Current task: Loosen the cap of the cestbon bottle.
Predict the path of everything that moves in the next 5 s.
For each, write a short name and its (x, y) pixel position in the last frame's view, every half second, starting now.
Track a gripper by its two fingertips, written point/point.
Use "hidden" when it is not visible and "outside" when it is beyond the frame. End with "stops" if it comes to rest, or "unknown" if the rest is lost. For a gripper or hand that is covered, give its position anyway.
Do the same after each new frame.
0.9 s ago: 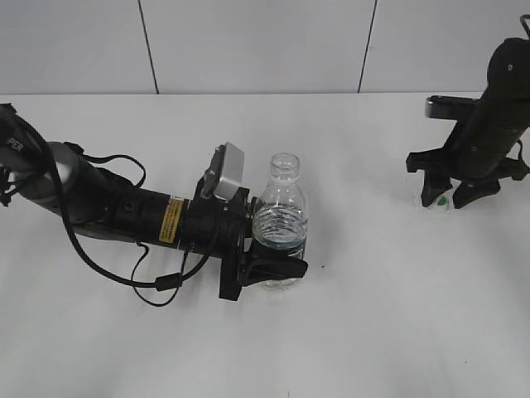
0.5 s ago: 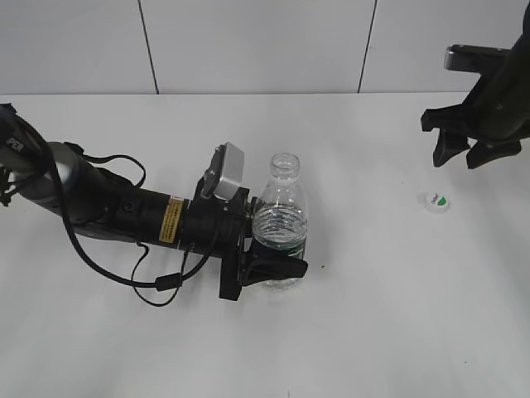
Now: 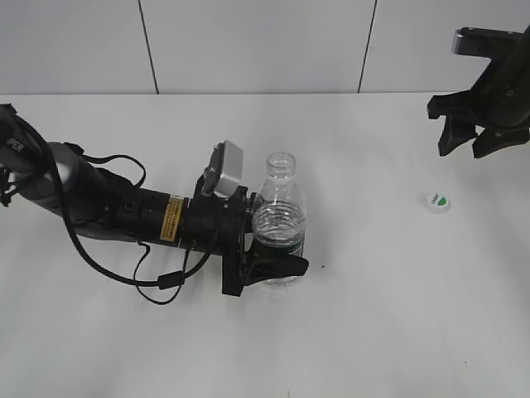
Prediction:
robot's left gripper: (303, 235)/(306, 263) (306, 229)/(309, 262) (311, 206)/(313, 241) (316, 166)/(318, 203) (314, 119)/(317, 154) outside/(217, 26) (27, 43)/(63, 53) outside/(29, 179) outside outside outside
robot's right gripper: (445, 152)/(474, 153) (445, 152)/(474, 153) (449, 148)/(479, 148) (460, 138)/(491, 138) (467, 144)/(498, 144) (485, 105)/(518, 104) (495, 113)/(528, 112) (501, 105)/outside outside outside outside

